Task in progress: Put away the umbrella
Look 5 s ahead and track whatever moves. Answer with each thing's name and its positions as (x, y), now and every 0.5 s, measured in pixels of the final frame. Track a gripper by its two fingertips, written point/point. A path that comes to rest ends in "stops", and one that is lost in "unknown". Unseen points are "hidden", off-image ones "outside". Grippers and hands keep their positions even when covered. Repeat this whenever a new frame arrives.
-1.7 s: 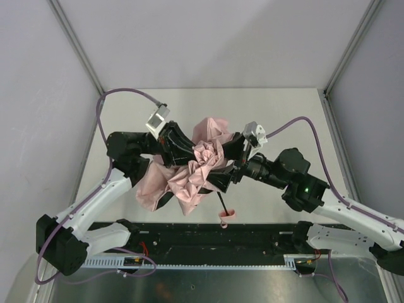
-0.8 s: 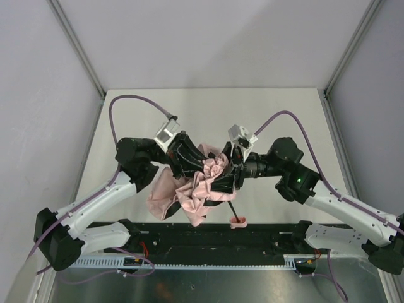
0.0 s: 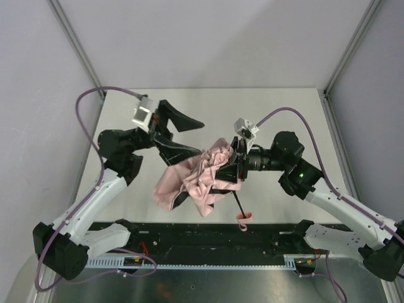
pink folding umbrella: (201, 179) (252, 131) (250, 127) (232, 152) (230, 159) (225, 167) (222, 172) stops
robot's left gripper: (204, 125)/(201, 150) (170, 120)/(182, 128) (164, 161)/(176, 155) (171, 184)/(178, 169) (179, 178)/(182, 163) (174, 178)/(176, 163) (174, 179)/(179, 162) (192, 189)/(199, 171) (198, 183)/(202, 166) (196, 178)/(198, 170) (197, 176)/(199, 170)
robot's right gripper: (208, 174)/(208, 168) (247, 117)/(254, 114) (223, 130)/(226, 125) (214, 171)/(215, 165) (201, 176)/(203, 170) (195, 183)/(197, 178) (197, 182)/(200, 178) (197, 184)/(199, 180) (196, 183)/(198, 180) (197, 182)/(198, 178) (197, 182)/(200, 176)

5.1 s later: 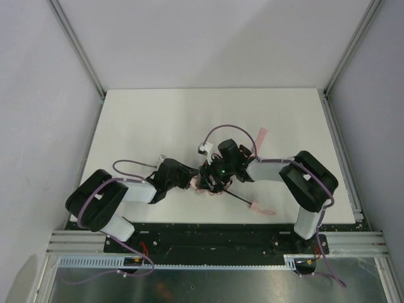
robot's left gripper: (196, 177)/(199, 171) (192, 177)/(195, 171) (192, 178)/(195, 172) (193, 179)/(196, 173) (192, 180)/(195, 175) (192, 180)/(195, 175) (190, 182)/(193, 177) (190, 183)/(193, 177) (190, 183)/(193, 177) (184, 182)/(189, 171) (180, 182)/(187, 166)
robot's right gripper: (198, 186)/(204, 176) (231, 152)/(246, 157) (249, 152)/(256, 164) (249, 147)/(249, 147) (235, 125)/(235, 125) (229, 131)/(229, 131) (240, 136)/(260, 132) (200, 197)/(209, 177) (199, 188)/(203, 181) (199, 186)/(202, 180) (204, 176)/(207, 174)

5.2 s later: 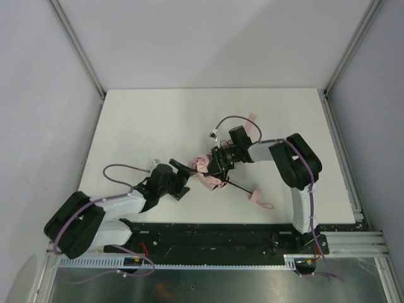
robot's left gripper: (189, 187)/(197, 171) (199, 177)/(205, 161) (201, 170)/(206, 161) (202, 169)/(205, 164) (199, 173)/(202, 167) (200, 174)/(203, 168) (200, 173)/(203, 167) (197, 173)/(200, 168) (177, 177)/(186, 161) (187, 182)/(194, 166) (195, 177)/(201, 160)
robot's right gripper: (206, 175)/(207, 174) (207, 175)/(208, 174) (207, 176)/(208, 175) (207, 175)/(208, 175) (211, 163)/(224, 153) (205, 192)/(216, 173) (205, 176)/(211, 167) (203, 177)/(206, 173) stops

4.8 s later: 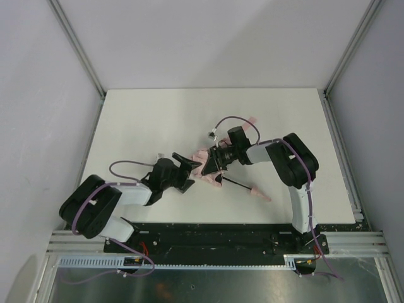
robot's left gripper: (194, 180)/(200, 164) (200, 172)/(203, 159) (201, 169)/(203, 165) (200, 172)/(202, 167) (200, 172)/(202, 167) (199, 171)/(201, 166) (196, 171)/(200, 165) (177, 163)/(185, 148) (191, 178)/(198, 162) (201, 177)/(207, 160) (204, 176)/(208, 162)
robot's right gripper: (203, 175)/(204, 175) (204, 177)/(205, 176) (205, 176)/(206, 175) (214, 164)/(227, 156) (206, 186)/(216, 167) (203, 176)/(208, 166) (202, 176)/(205, 171) (204, 171)/(207, 168) (204, 173)/(206, 172) (207, 176)/(208, 176) (208, 175)/(209, 175)

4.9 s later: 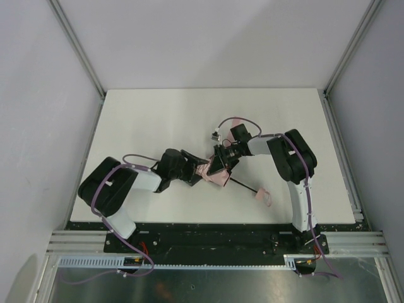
robot's left gripper: (203, 176)/(208, 162) (205, 168)/(207, 165) (206, 167)/(208, 163) (205, 167)/(207, 163) (204, 167)/(206, 163) (190, 176)/(197, 161) (193, 179)/(201, 164) (204, 176)/(210, 163) (204, 177)/(209, 164) (208, 171)/(209, 168) (207, 171)/(209, 167)
robot's right gripper: (208, 175)/(209, 175) (208, 174)/(210, 174) (207, 168)/(219, 162) (203, 179)/(217, 166) (213, 175)/(217, 171) (208, 174)/(212, 170) (206, 176)/(208, 174) (209, 177)/(211, 177) (210, 178)/(212, 178) (212, 177)/(214, 177) (216, 167)/(227, 162)

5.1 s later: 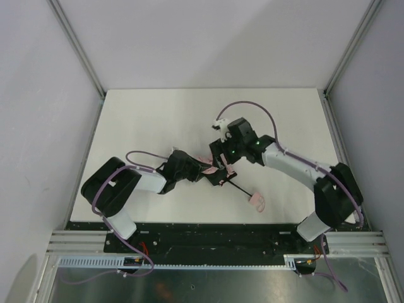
robot's left gripper: (207, 171)/(209, 167) (207, 171)/(209, 167) (205, 169)/(207, 165) (192, 175)/(199, 161) (191, 178)/(199, 163) (202, 175)/(209, 161) (204, 173)/(208, 165) (206, 172)/(210, 164) stops
robot's right gripper: (214, 164)/(227, 156) (208, 180)/(217, 167) (211, 171)/(213, 169) (206, 173)/(210, 169) (207, 175)/(210, 173) (210, 176)/(212, 176) (210, 176)/(212, 176) (210, 166)/(221, 164) (205, 177)/(219, 163) (210, 175)/(219, 165) (211, 172)/(215, 169)

